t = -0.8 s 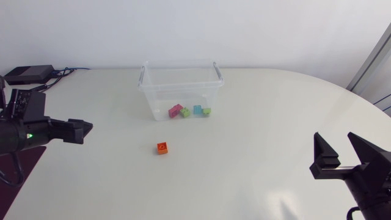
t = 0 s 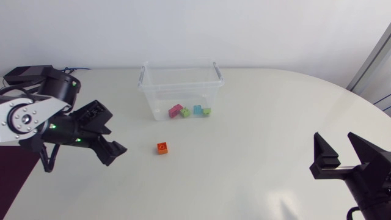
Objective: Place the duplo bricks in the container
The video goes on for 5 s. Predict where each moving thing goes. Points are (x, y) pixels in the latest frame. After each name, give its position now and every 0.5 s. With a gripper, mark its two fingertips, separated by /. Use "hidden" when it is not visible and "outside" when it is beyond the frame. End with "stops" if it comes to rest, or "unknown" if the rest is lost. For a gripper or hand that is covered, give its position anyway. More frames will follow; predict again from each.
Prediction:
orange duplo brick: (162, 148) (162, 148) (162, 148) (162, 148) (162, 148) (162, 147) (159, 133) (161, 76) (167, 57) (166, 100) (181, 101)
robot's left gripper: (111, 135)/(127, 155) (137, 131)/(145, 153) (157, 135)/(163, 157) (160, 139)/(165, 160) (162, 145)/(165, 159) (164, 145)/(165, 152) (162, 132)/(164, 139) (161, 74)/(167, 80) (165, 55)/(173, 60) (158, 55)/(178, 65) (133, 40)/(159, 49)

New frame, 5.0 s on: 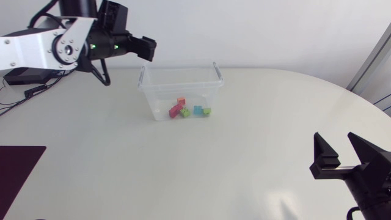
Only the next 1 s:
robot's left gripper: (133, 40)/(159, 49) (65, 45)/(98, 52) (31, 81)/(70, 86)

